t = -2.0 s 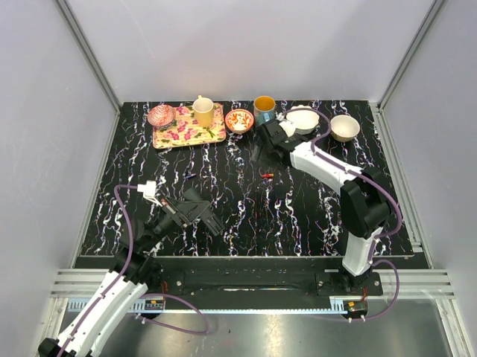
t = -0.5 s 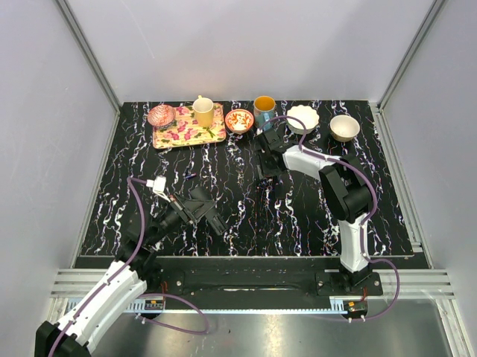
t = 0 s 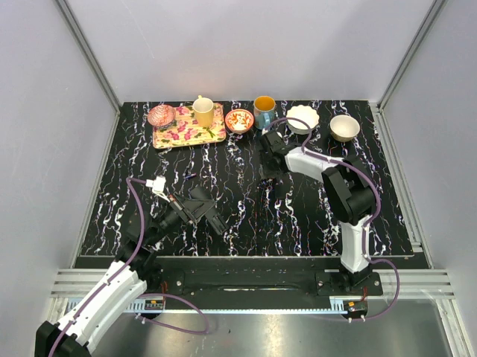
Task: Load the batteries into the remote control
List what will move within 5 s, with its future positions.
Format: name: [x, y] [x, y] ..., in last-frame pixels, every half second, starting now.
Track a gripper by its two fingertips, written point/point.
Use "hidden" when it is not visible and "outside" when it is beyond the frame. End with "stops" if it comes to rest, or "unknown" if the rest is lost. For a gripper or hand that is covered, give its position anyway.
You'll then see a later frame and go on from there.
black remote control: [209, 211] [209, 211] [209, 211] [209, 211] [209, 211] [208, 213] [208, 213] [208, 213] [208, 213] [213, 211] [229, 193]
red and orange battery: hidden [267, 174] [266, 180] [265, 186] [265, 188] [265, 188] [265, 188] [265, 189] [265, 189] [269, 187] [266, 194]
left gripper: [215, 202]/[212, 208] [215, 202]/[212, 208] [215, 202]/[212, 208] [215, 202]/[212, 208] [215, 202]/[212, 208] [214, 203]/[210, 209] [214, 204]/[210, 209] [215, 204]/[211, 210] [215, 205]/[211, 210] [220, 202]/[216, 208] [235, 184]/[230, 191]
right gripper: [263, 178]/[274, 178] [262, 170]/[270, 178] [261, 175]/[270, 184] [261, 181]/[270, 191] [258, 182]/[271, 193] [251, 166]/[266, 169] [257, 179]/[268, 181] [260, 186]/[269, 187] [261, 187]/[268, 188] [266, 184]/[272, 185] [264, 188]/[268, 194]

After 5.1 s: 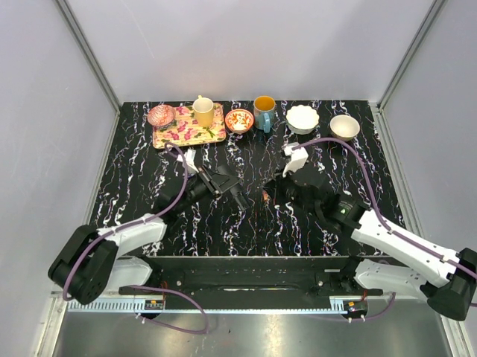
red and orange battery: [265, 196] [249, 198] [249, 196] [250, 196] [249, 198] [249, 201] [250, 204] hidden hidden hidden hidden
left gripper: [239, 179]/[235, 185] [245, 176]/[240, 181] [247, 174]/[242, 180] stops
right gripper: [263, 190]/[267, 196] [248, 191]/[253, 198] [247, 188]/[253, 196] [247, 188]/[253, 196] [246, 190]/[252, 196] [246, 193]/[252, 199] [247, 196]/[252, 202] [247, 197]/[252, 205] [247, 198]/[252, 207] [248, 197]/[253, 208] [249, 191]/[255, 206]

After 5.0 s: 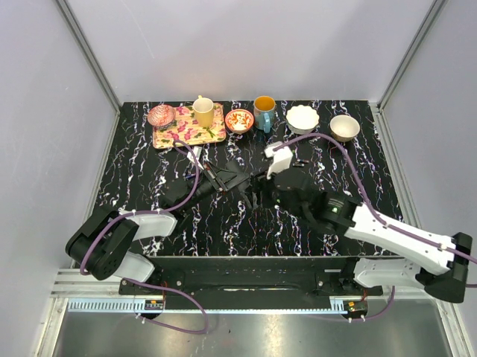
right gripper: [249, 190]/[255, 206] [250, 190]/[265, 206] [245, 189]/[262, 200] [241, 190]/[259, 201] [242, 187]/[259, 199] [244, 189]/[259, 200] stops

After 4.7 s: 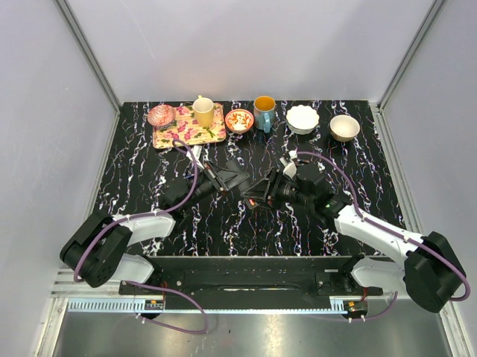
black remote control: [241, 184] [241, 182] [240, 180] [239, 178] [240, 180] [240, 180] [240, 181] [241, 182] [242, 184] [239, 188] [223, 198]
red and orange battery: [250, 200] [249, 197] [248, 194] [248, 192] [248, 194] [248, 194] [247, 195] [248, 196] [250, 199] [247, 204] [231, 213]
left gripper: [250, 175]/[244, 181] [249, 173]/[244, 179] [248, 171]/[243, 177] [247, 170]/[242, 176] [248, 171]/[243, 177] [248, 171]/[243, 177] [248, 172]/[243, 178] [249, 173]/[244, 179] [250, 175]/[245, 181] [247, 179]/[242, 185] [231, 189]/[226, 195]
right gripper: [241, 194]/[258, 205] [244, 195]/[257, 203] [246, 195]/[256, 201] [249, 195]/[255, 199] [250, 194]/[256, 199] [249, 195]/[254, 200] [248, 197]/[253, 201] [249, 198]/[253, 202] [249, 197]/[255, 201] [252, 190]/[262, 195] [270, 178]/[280, 184]

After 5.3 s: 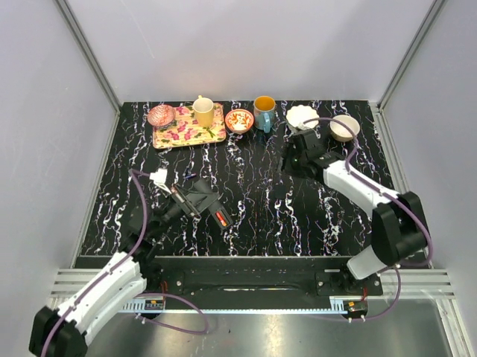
black remote control: [212, 204] [206, 206] [204, 204] [202, 204] [200, 205] [200, 206] [200, 206] [200, 205] [200, 204] stops
red and orange battery: [221, 219] [215, 220] [213, 219] [211, 219] [210, 221] [210, 221] [209, 222] [210, 220] [210, 219] stops
left gripper: [219, 195]/[215, 201] [213, 197]/[209, 203] [210, 194]/[206, 200] [208, 195]/[204, 201] [207, 196]/[203, 202] [207, 197]/[202, 203] [206, 197]/[202, 203] [207, 196]/[202, 202] [207, 195]/[202, 201] stops
right gripper: [282, 170]/[293, 176] [227, 170]/[238, 171] [200, 172]/[212, 172] [186, 173]/[197, 177] [179, 174]/[190, 181] [179, 176]/[189, 182] [179, 176]/[189, 182] [181, 172]/[191, 180] [183, 168]/[193, 177] [185, 164]/[195, 174] [181, 165]/[190, 174]

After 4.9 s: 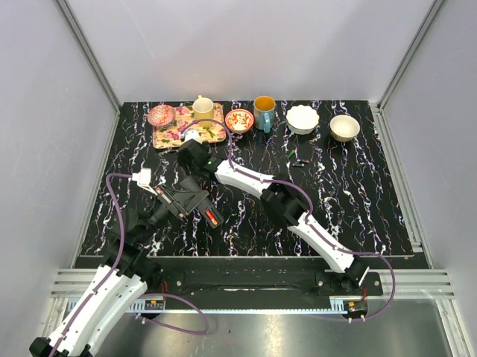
black remote control: [201, 202] [201, 201] [200, 198] [210, 201] [214, 204] [215, 206] [216, 207] stops
red and orange battery: [212, 216] [212, 216] [211, 213] [218, 215] [221, 219] [222, 221] stops
left gripper: [209, 193]/[204, 199] [209, 192]/[204, 198] [207, 188]/[203, 194] [216, 192]/[212, 198] [220, 195]/[216, 200] [221, 197]/[217, 202] [223, 198]/[218, 204] stops
right gripper: [181, 165]/[190, 174] [181, 164]/[190, 173] [195, 164]/[204, 173] [269, 152]/[279, 160] [283, 158]/[294, 164] [282, 164]/[294, 168] [282, 168]/[295, 171] [284, 168]/[298, 170] [284, 164]/[298, 167] stops

